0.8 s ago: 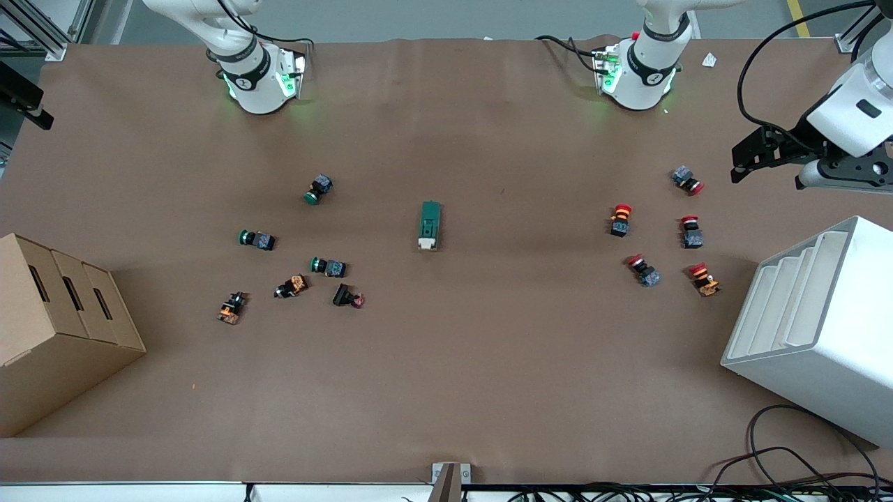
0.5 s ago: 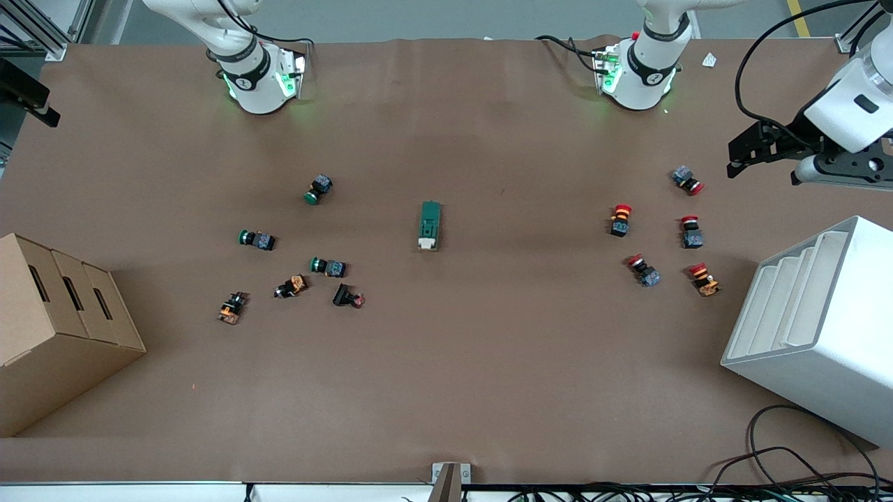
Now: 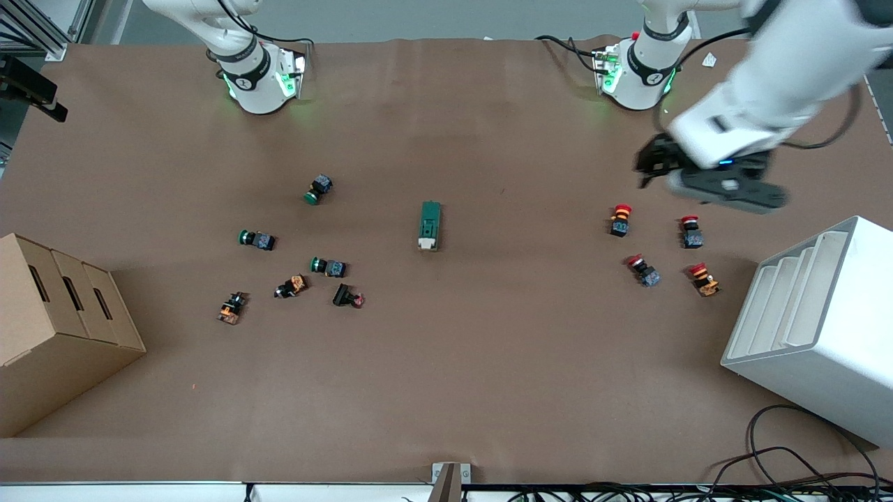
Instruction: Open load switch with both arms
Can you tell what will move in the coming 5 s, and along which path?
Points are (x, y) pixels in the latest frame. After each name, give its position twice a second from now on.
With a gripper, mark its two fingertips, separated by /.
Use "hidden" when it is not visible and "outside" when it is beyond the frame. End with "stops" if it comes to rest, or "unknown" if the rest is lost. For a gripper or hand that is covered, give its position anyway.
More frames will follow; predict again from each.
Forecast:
robot's left gripper: (642, 185)/(700, 199) (498, 172)/(548, 168) (433, 189)/(473, 174) (424, 208)/(463, 197) (428, 224)/(465, 216) (420, 220)/(454, 216) stops
robot's right gripper: (2, 115)/(65, 117) (6, 116)/(68, 117) (18, 133)/(78, 134) (52, 165)/(105, 170) (145, 192)/(187, 216) (260, 221)/(286, 258) (349, 250)/(362, 289) (394, 246)/(403, 282) (416, 228)/(424, 263) (417, 207)/(425, 240) (419, 188)/(430, 222)

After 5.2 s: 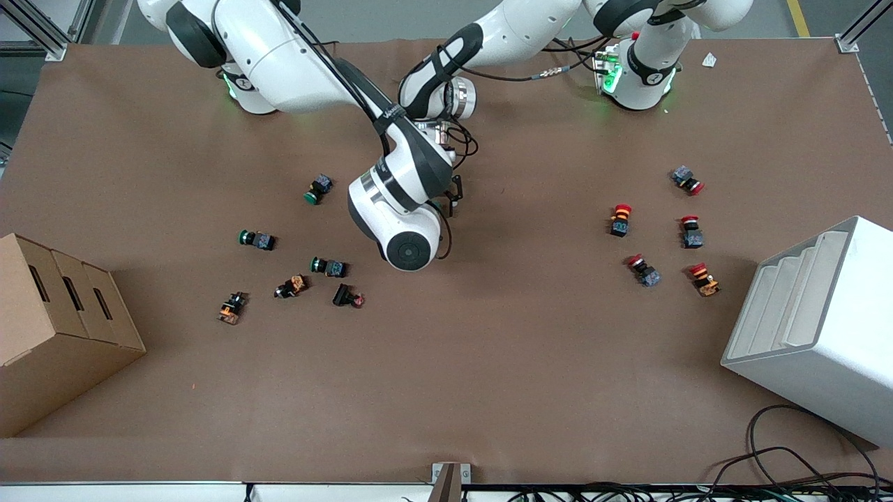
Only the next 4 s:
robot's left gripper: (416, 217)/(450, 217) (416, 217)/(450, 217) (416, 218)/(449, 218) (414, 218)/(447, 219) (402, 221)/(439, 218) (417, 241)/(463, 236) (525, 283)/(576, 271) (663, 269)/(717, 256) (746, 191)/(808, 187)
robot's right gripper: (419, 186)/(429, 220) (416, 178)/(425, 211) (416, 179)/(427, 211) (347, 206)/(371, 239) (240, 267)/(278, 290) (123, 275)/(170, 284) (86, 250)/(136, 255) (94, 217)/(145, 221) (77, 189)/(130, 194)

